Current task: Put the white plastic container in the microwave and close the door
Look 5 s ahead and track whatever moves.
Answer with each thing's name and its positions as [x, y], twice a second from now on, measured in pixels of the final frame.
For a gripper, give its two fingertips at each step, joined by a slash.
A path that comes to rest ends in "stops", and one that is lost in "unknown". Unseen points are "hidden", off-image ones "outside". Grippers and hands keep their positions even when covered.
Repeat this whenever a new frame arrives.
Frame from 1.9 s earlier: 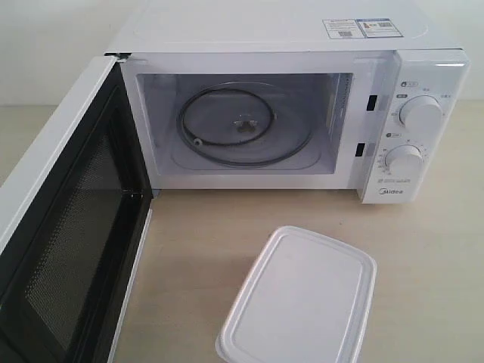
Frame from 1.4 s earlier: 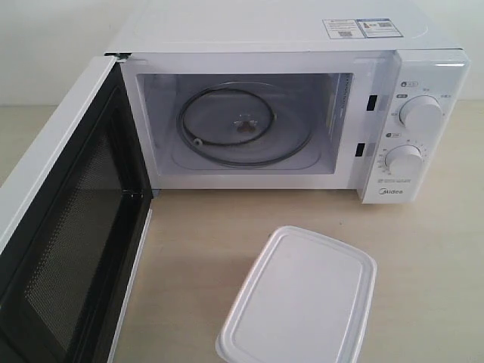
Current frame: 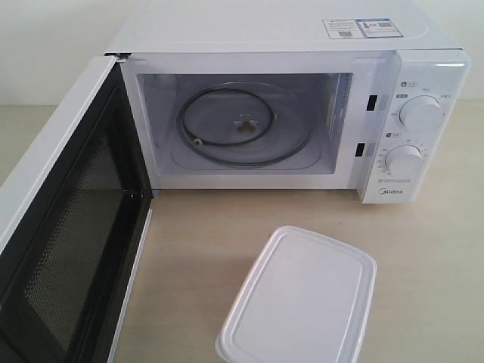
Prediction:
robot's right gripper: outside outside outside outside outside outside outside outside [421, 167]/[422, 167] [399, 251]/[399, 251] [391, 282]/[392, 282]

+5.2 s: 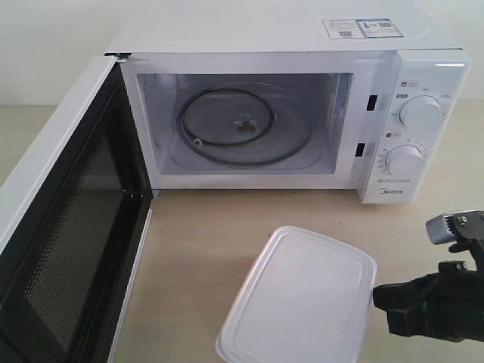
white plastic container: [299, 304] [285, 304] [277, 306] [275, 307] [275, 307] [275, 307] [274, 307] [271, 307] [264, 300] [242, 257] [222, 187]
robot's right gripper: [375, 294]/[375, 294] [338, 250]/[338, 250] [317, 256]/[317, 256] [329, 256]/[329, 256] [330, 283]/[333, 283] [324, 296]/[342, 303] [321, 313]/[339, 320] [309, 303]/[326, 311] [316, 314]/[321, 316] [298, 262]/[303, 265] [259, 201]/[264, 206]

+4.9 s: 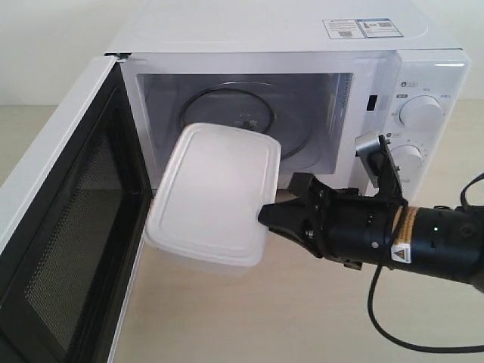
white plastic container: [215, 198] [249, 142] [244, 131] [247, 114] [238, 105] [241, 114] [243, 119] stops
robot's right gripper: [262, 214]/[267, 218] [279, 159]/[282, 166] [245, 144]/[247, 151] [255, 129]/[257, 135] [243, 111]/[246, 117] [247, 106]/[257, 132] [231, 159]/[231, 159] [219, 171]/[219, 171] [217, 149]/[217, 149] [219, 163]/[219, 163] [289, 188]/[289, 188]

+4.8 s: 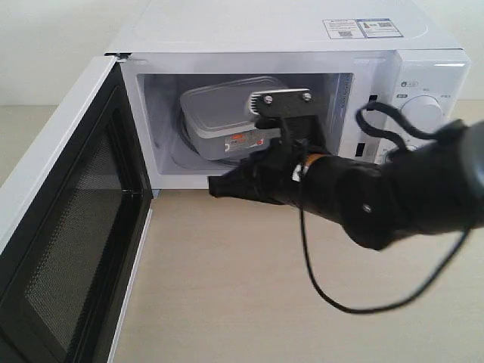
white microwave door: [70, 234] [70, 234] [70, 234] [70, 234] [70, 234] [70, 234] [70, 234] [70, 234] [70, 234] [71, 235] [80, 239]
robot's left gripper: outside outside outside outside outside outside outside outside outside outside [8, 202]/[11, 203]
robot's right gripper: [245, 167]/[245, 167] [406, 188]/[406, 188] outside outside outside outside outside outside outside outside outside

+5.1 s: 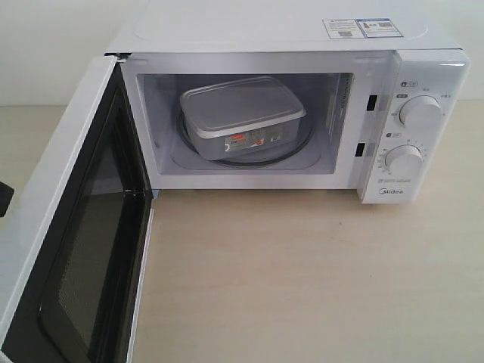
white microwave door: [82, 240] [86, 241] [162, 217] [237, 192] [250, 167] [254, 149] [253, 141] [253, 141] [252, 139] stops
robot's left gripper: [8, 202]/[11, 203] [21, 209]/[24, 210] [130, 181]/[132, 182] [192, 138]/[195, 139] [208, 123]/[211, 123] [192, 86]/[195, 86] [122, 116]/[125, 117] outside outside outside outside
robot's right gripper: outside outside [477, 99]/[477, 99] [414, 45]/[414, 45] [405, 46]/[405, 46] [387, 117]/[387, 116] [326, 140]/[326, 140] [347, 104]/[347, 104] [359, 95]/[360, 95] [340, 93]/[340, 93] [355, 95]/[355, 95]

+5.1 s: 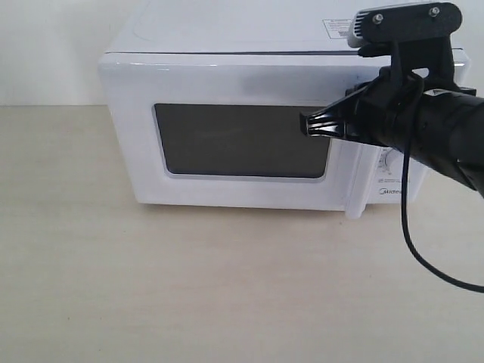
robot's right gripper: [354, 97]/[355, 97] [350, 78]/[350, 78] [361, 66]/[361, 65] [324, 117]/[324, 117] [350, 124]/[350, 124] [353, 120]/[353, 120] [378, 95]/[379, 95] outside outside outside outside

